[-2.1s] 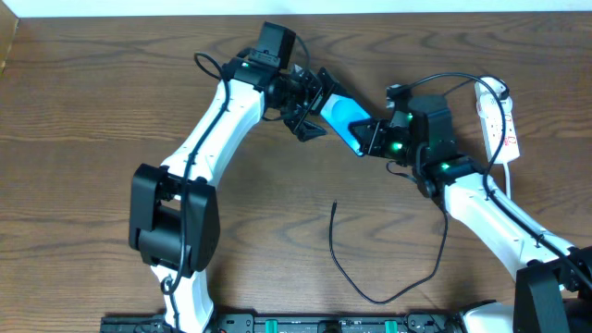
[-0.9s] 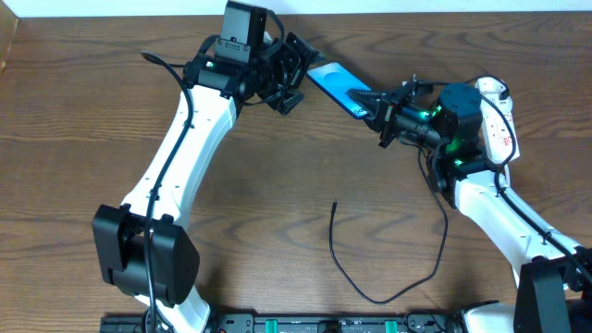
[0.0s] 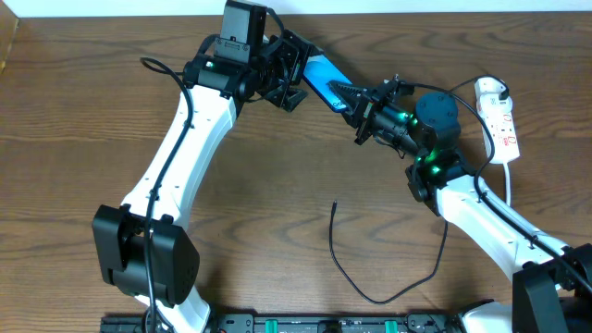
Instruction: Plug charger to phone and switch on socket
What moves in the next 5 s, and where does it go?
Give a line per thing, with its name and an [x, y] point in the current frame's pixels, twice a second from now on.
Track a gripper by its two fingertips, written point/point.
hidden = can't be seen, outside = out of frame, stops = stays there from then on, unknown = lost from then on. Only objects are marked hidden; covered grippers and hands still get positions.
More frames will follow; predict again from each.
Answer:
blue-screen Galaxy phone: [327, 80] [327, 80] [327, 80] [330, 77] [331, 74] [332, 70] [333, 68] [333, 68] [319, 61] [302, 52] [248, 56]
robot's left gripper: [307, 87]/[321, 51] [307, 83]/[321, 48] [314, 77]/[329, 44] [316, 73]/[329, 45] [317, 68]/[330, 41] [323, 58]/[335, 31] [327, 53]/[334, 38] [330, 46]/[331, 43] [330, 47]/[331, 45] [293, 32]/[294, 30] [219, 29]/[219, 28]
robot's right gripper: [327, 87]/[327, 88] [327, 87]/[327, 87] [328, 87]/[328, 87] [328, 81]/[328, 81] [330, 79]/[330, 79] [331, 73]/[331, 73] [331, 73]/[331, 73] [331, 74]/[331, 74] [334, 66]/[328, 79] [346, 51]/[327, 91] [338, 94]/[343, 110]

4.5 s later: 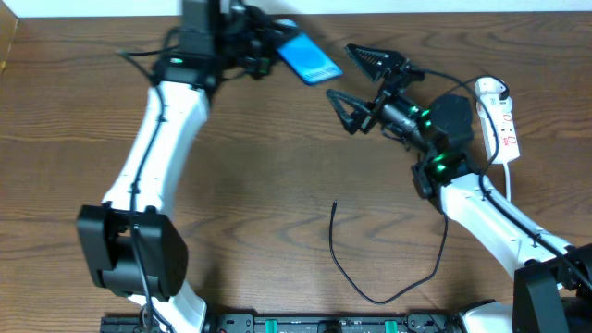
blue-screen Galaxy phone: [302, 52] [248, 56] [194, 59] stops
black charging cable: [410, 212] [410, 212] [410, 212] [410, 212] [410, 212] [410, 212] [410, 212] [410, 212] [410, 212] [410, 212] [404, 202]
robot's left gripper: [293, 32]/[294, 30] [219, 29]/[219, 28] [202, 30]/[202, 29] stops
robot's right gripper: [346, 51]/[327, 91] [338, 94]/[343, 110] [314, 120]/[346, 130] [311, 164]/[353, 169] [312, 206]/[352, 211] [311, 217]/[343, 221] [318, 219]/[337, 221] [321, 213]/[339, 215] [324, 213]/[338, 215] [329, 214]/[333, 215] [327, 210]/[327, 210]

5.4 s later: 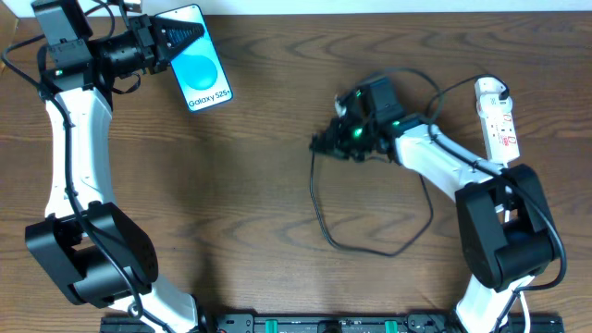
blue-screen Galaxy phone: [194, 59] [194, 59] [192, 46] [222, 39] [242, 34] [246, 35] [249, 37] [252, 38] [256, 39] [256, 41] [247, 39]
black charging cable: [391, 181] [375, 159] [365, 162] [361, 157] [359, 153] stops
robot's left gripper: [201, 30]/[201, 29] [201, 30]/[201, 29] [197, 14]/[198, 14] [235, 5]/[235, 4] outside [258, 0]/outside [261, 1]/[261, 0] [267, 4]/[267, 3] [267, 4]/[267, 3] [268, 6]/[268, 6] [260, 3]/[260, 3]
robot's right gripper: [310, 143]/[310, 143] [286, 112]/[286, 112] [268, 130]/[268, 130] [266, 122]/[266, 122] stops

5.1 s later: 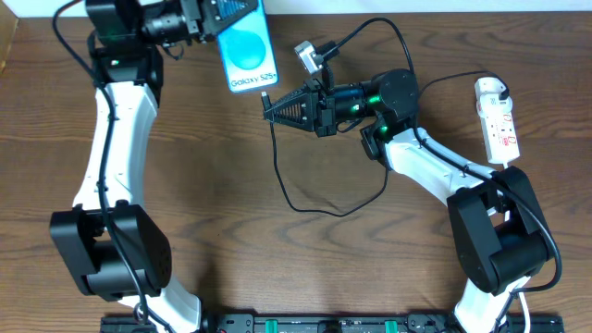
blue-screen Galaxy phone: [244, 38] [250, 39] stops
robot's left gripper: [253, 1]/[253, 1] [260, 3]/[260, 2] [261, 3]/[261, 3] [263, 4]/[263, 4] stops

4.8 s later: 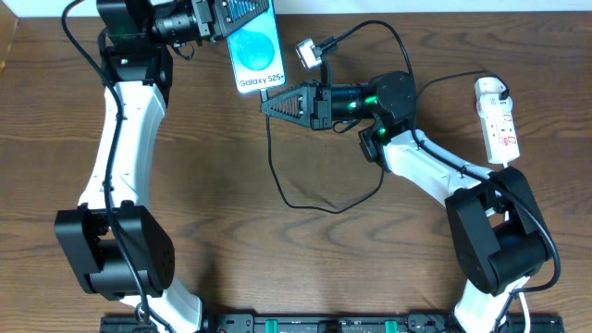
blue-screen Galaxy phone: [253, 39] [254, 39] [258, 48] [241, 46] [235, 46] [245, 51] [262, 67] [292, 89] [301, 110] [314, 128] [323, 131]
black charging cable: [356, 150] [356, 150] [354, 154] [348, 151] [346, 150] [349, 154] [357, 162] [372, 175] [384, 183] [391, 194] [398, 196]
robot's left gripper: [267, 4]/[267, 4] [269, 5]/[269, 5] [275, 17]/[275, 17] [245, 10]/[245, 10] [244, 10]/[244, 10] [258, 14]/[258, 14] [272, 41]/[272, 41] [306, 67]/[307, 66] [304, 93]/[304, 93] [324, 111]/[325, 110] [333, 117]/[334, 117]
robot's right gripper: [263, 111]/[263, 111] [263, 111]/[263, 111] [265, 99]/[261, 91] [274, 96]/[273, 91] [295, 104]/[308, 115] [344, 119]/[370, 138] [370, 117]/[404, 136] [383, 110]/[420, 129] [388, 107]/[426, 127] stops

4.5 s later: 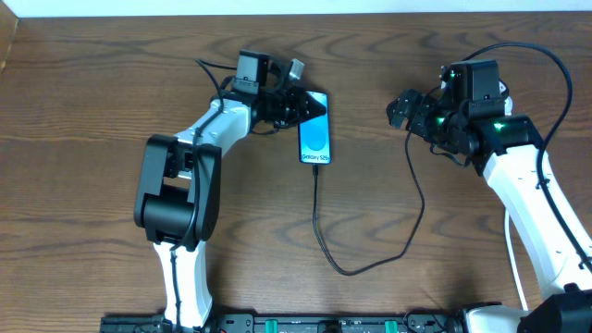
blue-screen Galaxy phone: [314, 128] [323, 131] [332, 135] [339, 137] [339, 145] [338, 146] [336, 148] [333, 148] [328, 149] stops
black charging cable: [391, 194] [398, 196] [404, 199] [409, 200] [412, 203] [411, 203] stops
robot's left gripper: [324, 111]/[325, 110] [333, 117]/[334, 117] [344, 124]/[345, 123] [344, 120]/[345, 119] [343, 130]/[344, 130] [342, 131]/[346, 129] [339, 133]/[354, 125] [333, 136]/[358, 122] [322, 137]/[349, 123] [314, 137]/[342, 123] [307, 139]/[337, 126]

